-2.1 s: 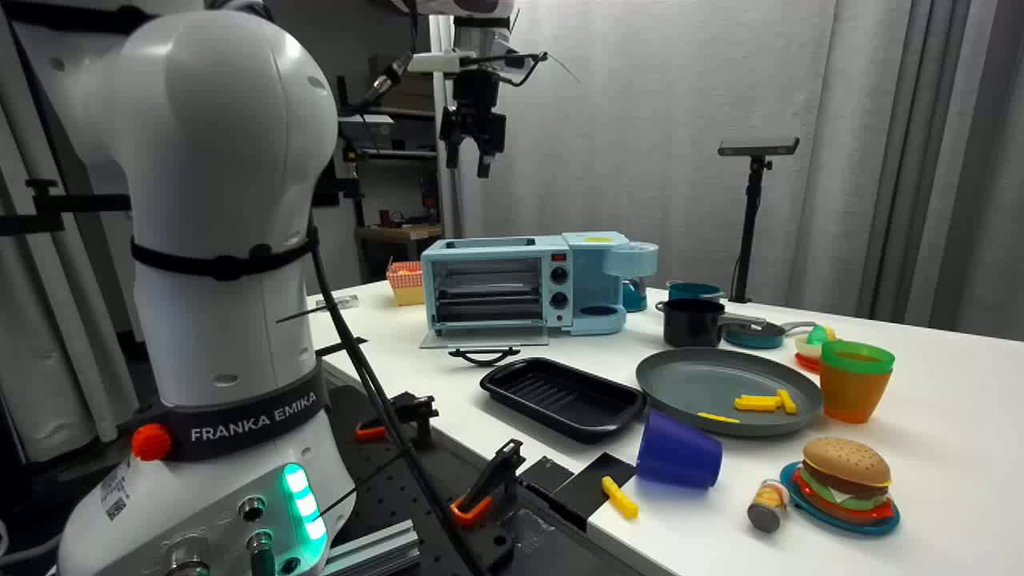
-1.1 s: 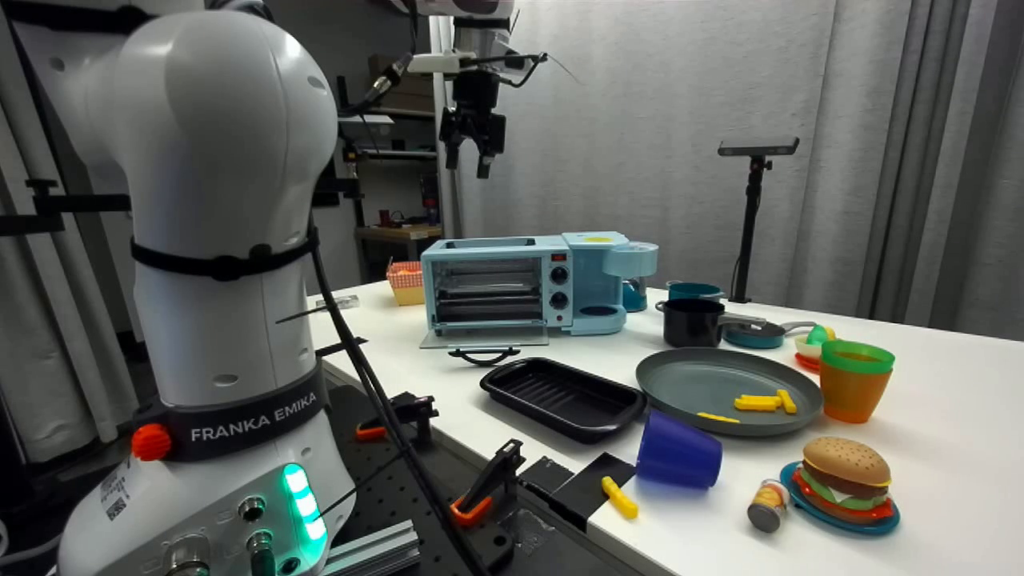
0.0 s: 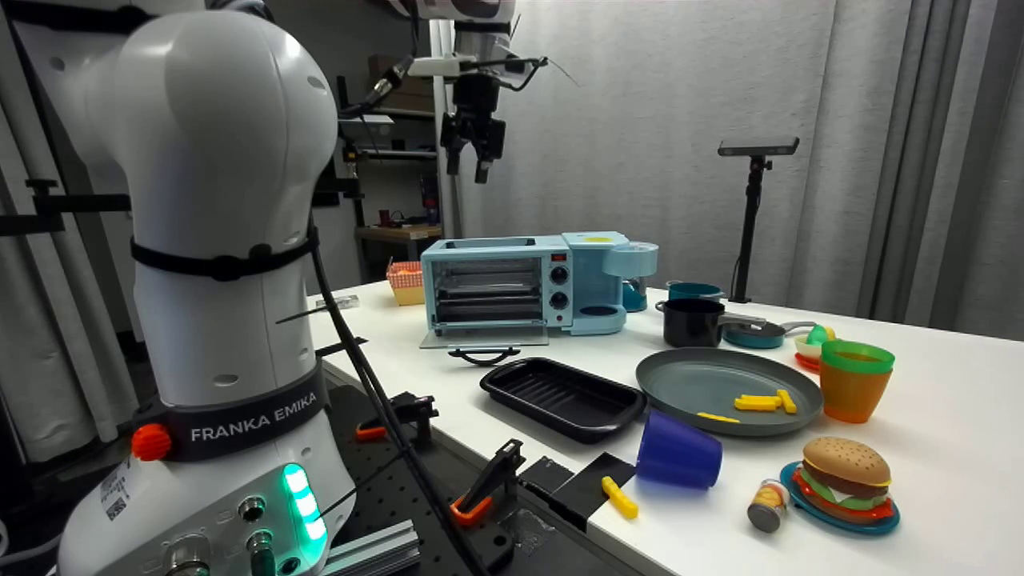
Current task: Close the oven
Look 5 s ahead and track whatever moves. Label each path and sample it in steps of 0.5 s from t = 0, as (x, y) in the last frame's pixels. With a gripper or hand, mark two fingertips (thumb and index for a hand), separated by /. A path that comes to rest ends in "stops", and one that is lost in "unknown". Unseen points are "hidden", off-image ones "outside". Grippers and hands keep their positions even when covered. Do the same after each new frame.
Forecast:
operator's hand: outside outside outside (2, 288)/(11, 291) (25, 315)/(48, 324) (41, 347)/(71, 356) (45, 381)/(76, 386) (62, 399)/(87, 406) (82, 411)/(102, 418) (94, 423)/(112, 430) (102, 426)/(116, 435)
gripper: (481, 183)/(454, 176) (475, 195)/(465, 192) (488, 207)/(487, 207) (513, 223)/(513, 223) (528, 247)/(528, 247) (538, 265)/(538, 264) (553, 275)/(553, 275) (555, 293)/(555, 292) (559, 309)/(559, 309) (566, 323)/(566, 322) (567, 337)/(567, 337)

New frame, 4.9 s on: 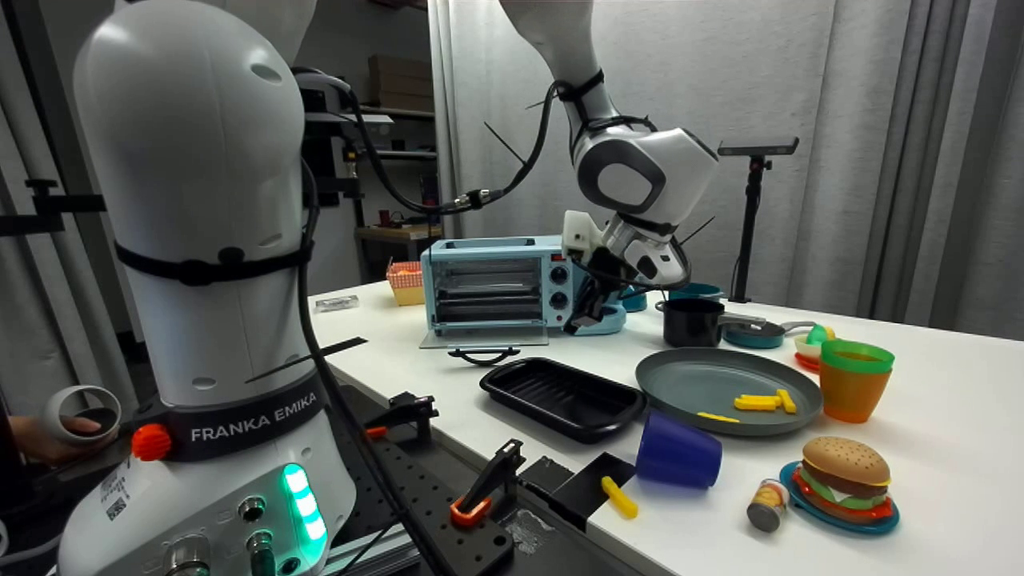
glass oven door with black handle: (485, 339) (485, 339) (485, 339) (485, 339) (485, 339) (485, 339) (485, 337) (483, 332) (483, 316) (482, 301) (482, 289)
operator's hand: (101, 427)/(115, 435) (107, 424)/(118, 434) (108, 424)/(117, 435) (109, 419)/(117, 431) (110, 410)/(114, 425) (96, 398)/(101, 411) (78, 387)/(84, 399) (49, 363)/(56, 376) (38, 339)/(52, 352) (27, 315)/(49, 328) (15, 288)/(38, 300)
gripper: (568, 334)/(568, 333) (565, 345)/(565, 345) (562, 351)/(562, 351) (558, 358)/(558, 357) (552, 358)/(552, 358) (552, 356)/(552, 356) (550, 351)/(550, 350) (547, 344)/(547, 344) (526, 318)/(526, 317) (506, 305)/(506, 305) (504, 301)/(504, 301)

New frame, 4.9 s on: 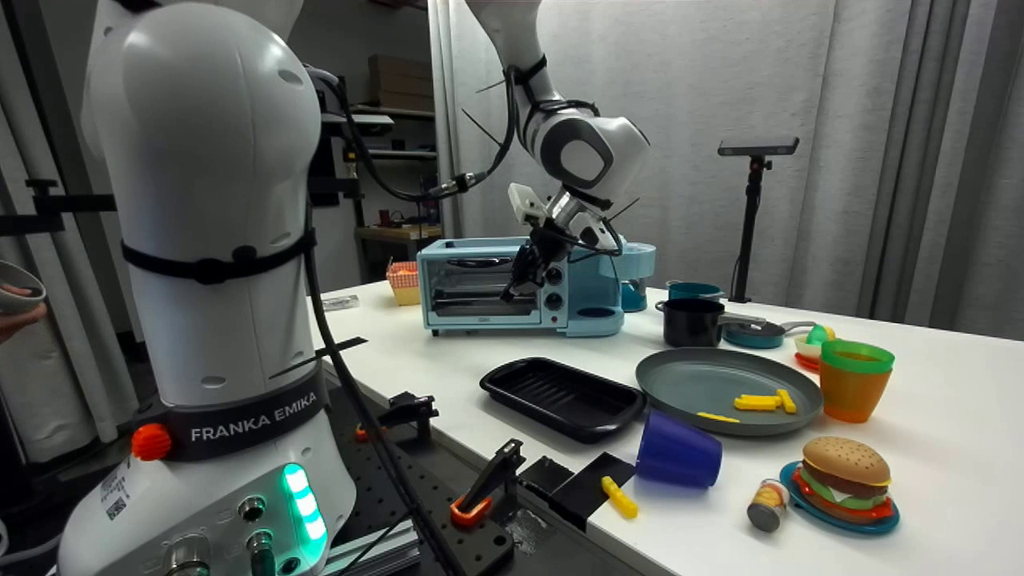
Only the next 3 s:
operator's hand: (19, 298)/(46, 310) (3, 264)/(16, 275) outside outside outside outside outside
gripper: (504, 302)/(504, 302) (505, 291)/(505, 291) (514, 272)/(514, 272) (518, 252)/(518, 252) (521, 232)/(512, 231) (531, 211)/(502, 211) (532, 190)/(496, 191)

